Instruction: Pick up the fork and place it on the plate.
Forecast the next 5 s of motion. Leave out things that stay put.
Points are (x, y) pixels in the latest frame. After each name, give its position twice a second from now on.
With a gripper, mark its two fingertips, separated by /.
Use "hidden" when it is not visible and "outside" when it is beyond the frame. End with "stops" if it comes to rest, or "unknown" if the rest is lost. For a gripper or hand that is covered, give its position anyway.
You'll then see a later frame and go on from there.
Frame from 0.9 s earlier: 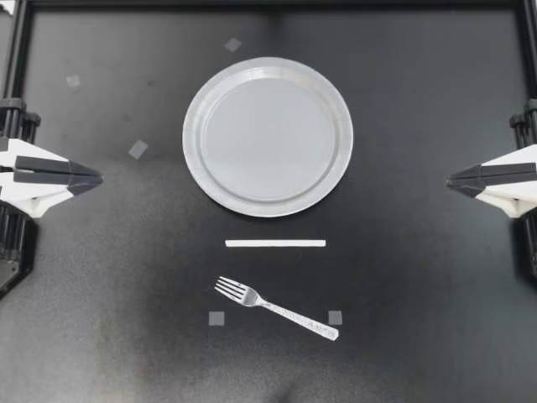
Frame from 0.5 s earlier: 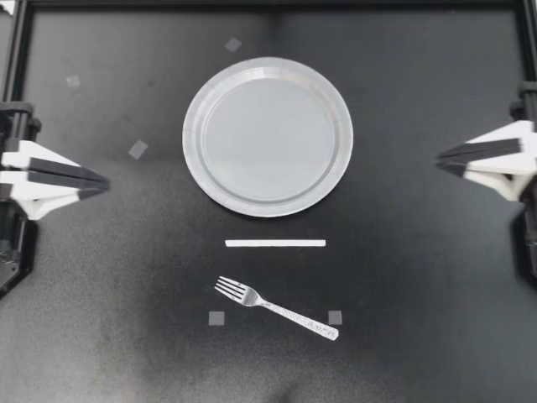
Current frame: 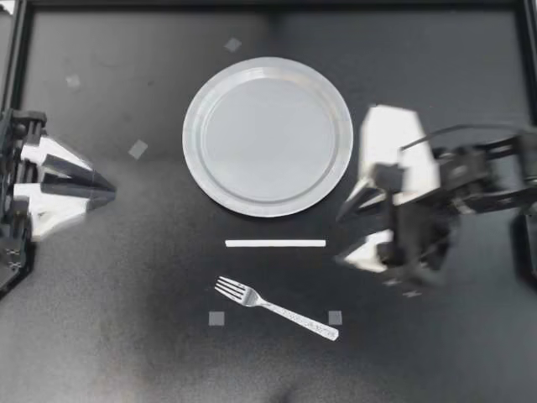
silver fork: (276, 308) (276, 308) (276, 308) (276, 308) (276, 309) (263, 306) (206, 282) (149, 258) (112, 238) (108, 240) (115, 229)
robot's left gripper: (108, 177)/(105, 209) (113, 167)/(108, 227) (119, 171)/(114, 230) (119, 173)/(115, 231) (118, 175)/(114, 233) (116, 176)/(111, 234) (117, 172)/(109, 223) (124, 175)/(118, 239) (145, 184)/(136, 255) (148, 191)/(140, 249) (134, 213)/(132, 226)
robot's right gripper: (342, 265)/(345, 210) (277, 317)/(281, 275) (272, 318)/(281, 282) (260, 319)/(270, 283) (263, 314)/(270, 289) (264, 303)/(266, 295) (209, 233)/(208, 226) (157, 256)/(155, 247) (120, 234)/(117, 223) (112, 244)/(109, 233) (108, 240)/(105, 228)

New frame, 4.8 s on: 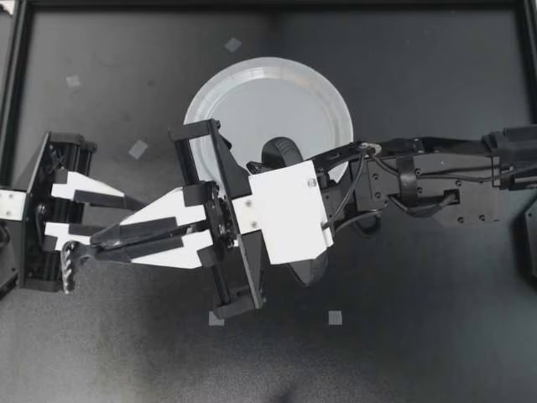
silver fork: (105, 241) (130, 211) (155, 180) (162, 178) (170, 191) (189, 202) (188, 200) (192, 202) stops
robot's left gripper: (141, 213)/(139, 227) (129, 209)/(127, 222) (124, 214)/(123, 224) (97, 221)/(101, 226) (115, 228)/(119, 234) (131, 230)/(135, 235) (129, 232)/(133, 237) (129, 226)/(142, 243) (129, 216)/(150, 247) (166, 173)/(180, 214) (190, 171)/(187, 223)
robot's right gripper: (111, 245)/(108, 234) (113, 270)/(95, 178) (243, 203)/(241, 127) (330, 237)/(324, 170) (313, 246)/(307, 182) (309, 251)/(303, 188) (308, 256)/(302, 194) (307, 258)/(301, 196) (307, 258)/(300, 197) (305, 264)/(296, 201) (291, 266)/(281, 201)

